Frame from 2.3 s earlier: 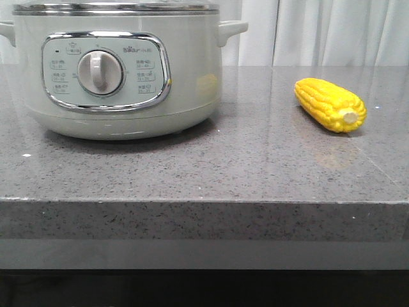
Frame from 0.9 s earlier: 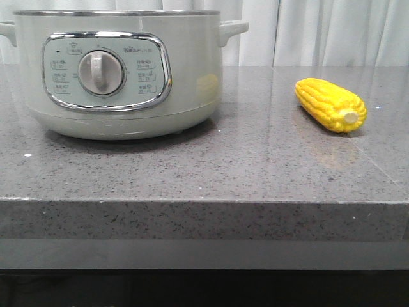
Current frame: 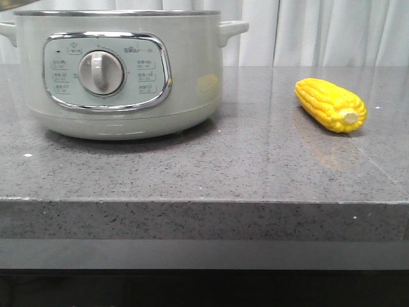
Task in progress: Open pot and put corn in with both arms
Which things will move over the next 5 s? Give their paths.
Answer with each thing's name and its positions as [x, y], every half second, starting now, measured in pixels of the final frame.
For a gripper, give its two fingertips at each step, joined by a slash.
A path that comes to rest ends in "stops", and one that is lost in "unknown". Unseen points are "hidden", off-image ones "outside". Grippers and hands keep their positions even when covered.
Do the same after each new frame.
yellow corn cob: [330, 106] [330, 106] [330, 106] [328, 105] hidden [133, 6] hidden hidden hidden hidden hidden
robot's right gripper: outside outside [324, 75]/[368, 81] [317, 96]/[343, 100] outside outside [138, 10]/[170, 16] [151, 9]/[159, 10] outside outside outside

